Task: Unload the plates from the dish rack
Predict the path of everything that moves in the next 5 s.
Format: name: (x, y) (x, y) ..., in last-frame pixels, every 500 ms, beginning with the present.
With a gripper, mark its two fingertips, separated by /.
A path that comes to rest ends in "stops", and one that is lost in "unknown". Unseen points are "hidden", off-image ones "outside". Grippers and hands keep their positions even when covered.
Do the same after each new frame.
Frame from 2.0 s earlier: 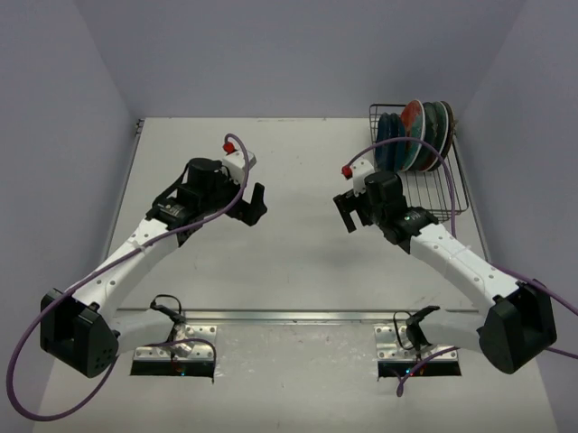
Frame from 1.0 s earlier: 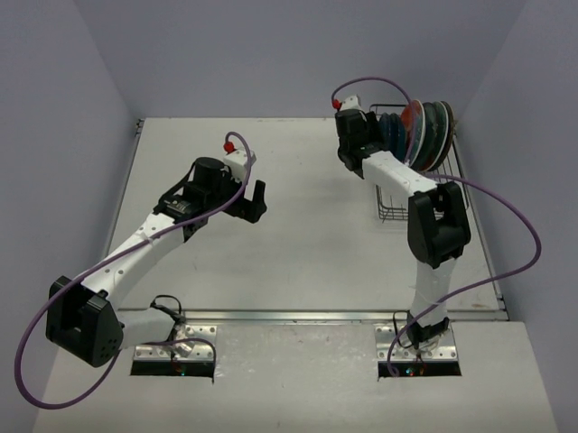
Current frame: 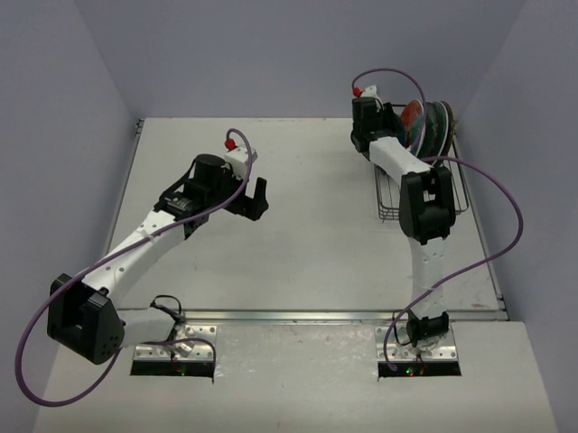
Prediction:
dark blue leaf-shaped plate: hidden hidden hidden hidden hidden hidden hidden (384, 136) (385, 127) (384, 117) (372, 122)
robot's right gripper: (389, 131)/(400, 128) (390, 131)/(401, 128) (382, 131)/(394, 127) (380, 131)/(395, 125) (379, 126)/(391, 122) (387, 129)/(397, 125) (392, 129)/(396, 128) (387, 121)/(387, 120) (387, 111)/(388, 111) (389, 95)/(390, 94) (391, 88)/(392, 88)

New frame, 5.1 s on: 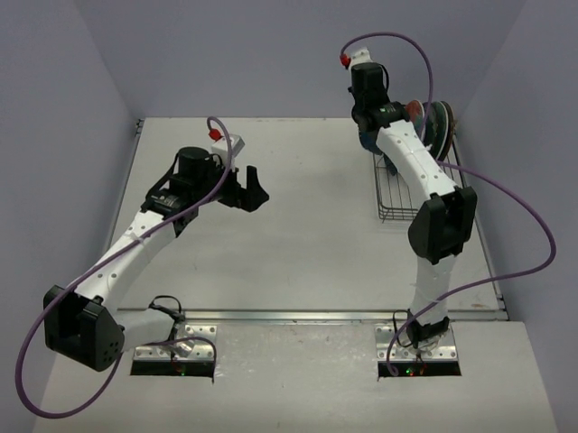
dark blue leaf-shaped plate: (368, 124) (323, 163) (300, 172) (289, 177) (281, 178) (267, 179) (222, 167) (197, 163) (200, 157) stops
robot's left gripper: (243, 185)/(267, 196) (270, 197)/(286, 197) (271, 193)/(282, 187) (265, 185)/(269, 182) (266, 189)/(267, 188) (250, 189)/(250, 189) (198, 160)/(198, 160) (184, 168)/(185, 168) (186, 167)/(188, 164) (176, 157)/(185, 147) (164, 124)/(184, 120)
robot's right gripper: (381, 100)/(382, 100) (338, 150)/(339, 150) (316, 158)/(317, 158) (305, 164)/(306, 164) (298, 164)/(299, 164) (279, 161)/(305, 164) (288, 167)/(314, 166) (301, 167)/(326, 168) (313, 168)/(339, 169) (334, 153)/(365, 151) (375, 129)/(396, 124)

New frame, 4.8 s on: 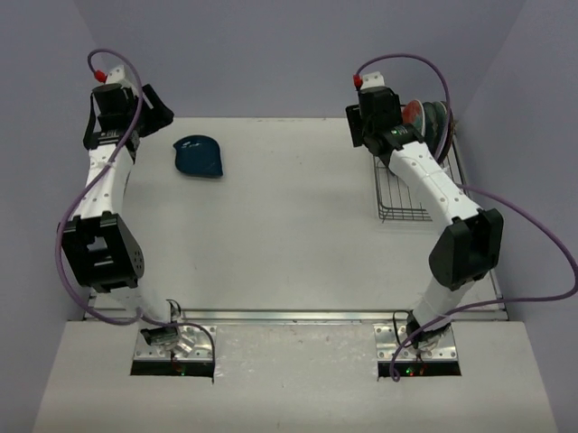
dark blue leaf-shaped plate: hidden (396, 143) (396, 143) (396, 143) (396, 139) (387, 118) (355, 111) (305, 145) (281, 168) (254, 169) (210, 150)
robot's left gripper: (152, 122)/(171, 115) (176, 151)/(195, 147) (175, 148)/(195, 144) (177, 149)/(197, 145) (175, 151)/(203, 145) (177, 154)/(206, 148) (220, 169)/(240, 168) (258, 183)/(270, 184) (266, 188)/(269, 187) (249, 187)/(250, 187) (198, 163)/(199, 162)
robot's right gripper: (366, 132)/(392, 127) (388, 127)/(407, 122) (399, 130)/(404, 128) (400, 126)/(402, 126) (398, 118)/(399, 118) (391, 92)/(391, 91) (379, 83)/(381, 82) (317, 134)/(319, 134) (293, 154)/(294, 154) (278, 157)/(303, 157) (281, 155)/(308, 155)

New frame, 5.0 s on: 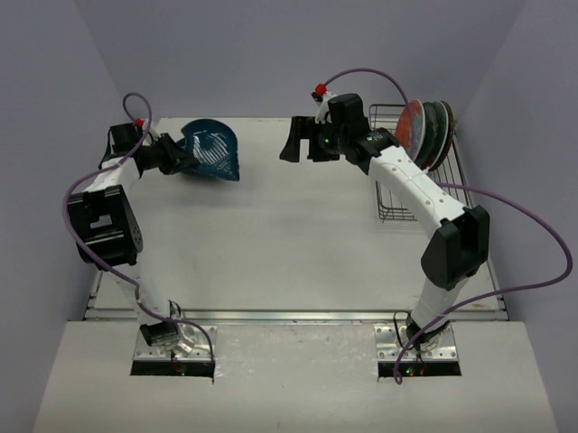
dark blue leaf-shaped plate: (210, 150) (197, 149) (193, 148) (196, 151) stops
red and teal floral plate: (411, 135) (411, 135) (411, 135) (411, 135) (411, 135) (411, 135) (411, 135) (410, 135) (411, 136) (404, 120) (383, 105)
robot's left gripper: (198, 163)/(199, 162) (184, 162)/(185, 162) (183, 161)/(183, 160) (179, 158)/(183, 154) (158, 152)/(177, 140) (189, 141)/(220, 142) (204, 141)/(236, 146) (206, 142)/(237, 148) (208, 142)/(239, 148) (207, 139)/(238, 145) (212, 135)/(243, 141)
robot's right gripper: (281, 155)/(308, 155) (285, 158)/(312, 158) (286, 159)/(313, 158) (287, 158)/(313, 158) (304, 148)/(332, 147) (379, 130)/(406, 130) (413, 132)/(434, 132) (420, 133)/(422, 133) (423, 134)/(424, 134) (422, 125)/(423, 124) (397, 96)/(398, 96)

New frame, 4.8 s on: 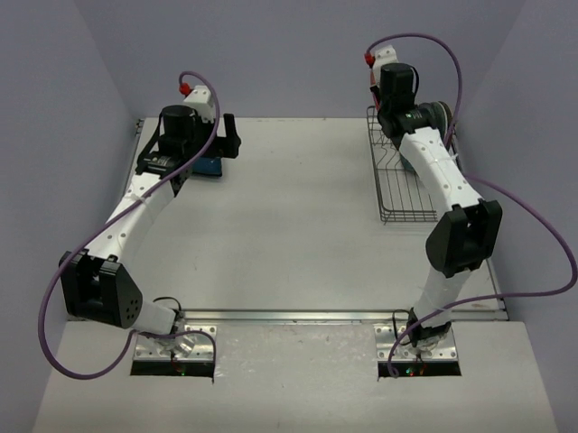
red and teal floral plate: (387, 102) (372, 111) (321, 142) (297, 160) (279, 156) (264, 151) (268, 146) stops
robot's left gripper: (208, 135)/(239, 141) (244, 146)/(265, 153) (263, 166)/(275, 171) (273, 175)/(273, 175) (259, 173)/(259, 173) (247, 169)/(248, 168) (255, 157)/(259, 154) (251, 165)/(264, 156) (247, 163)/(273, 160) (220, 123)/(253, 129) (217, 144)/(250, 152)
robot's right gripper: (403, 99)/(403, 99) (393, 106)/(393, 106) (334, 144)/(334, 144) (320, 154)/(321, 155) (313, 150)/(333, 158) (361, 136)/(383, 148) (375, 134)/(398, 147) (376, 136)/(399, 150) (389, 138)/(416, 150) (406, 135)/(438, 135) (415, 130)/(437, 127)

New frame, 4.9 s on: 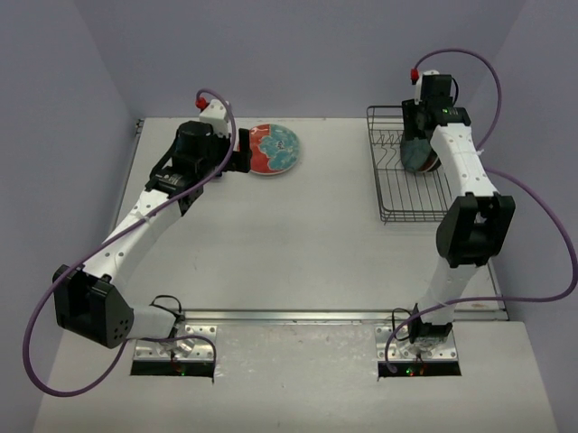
dark green round plate: (419, 138) (419, 138) (419, 138) (419, 138) (419, 138) (419, 138) (418, 136) (400, 121) (348, 131) (305, 152) (283, 152)
robot's left gripper: (217, 144)/(249, 152) (217, 144)/(250, 152) (219, 146)/(251, 154) (221, 148)/(253, 155) (222, 149)/(253, 156) (222, 149)/(254, 157) (225, 150)/(256, 156) (227, 148)/(257, 154) (265, 162)/(278, 168) (282, 176)/(284, 177) (276, 181)/(276, 180)
robot's right gripper: (414, 133)/(436, 130) (416, 123)/(435, 120) (417, 131)/(432, 128) (421, 119)/(438, 116) (426, 118)/(443, 116) (424, 128)/(435, 126) (430, 126)/(430, 126) (431, 107)/(432, 107) (368, 114)/(369, 114) (328, 148)/(328, 148) (321, 143)/(340, 144)

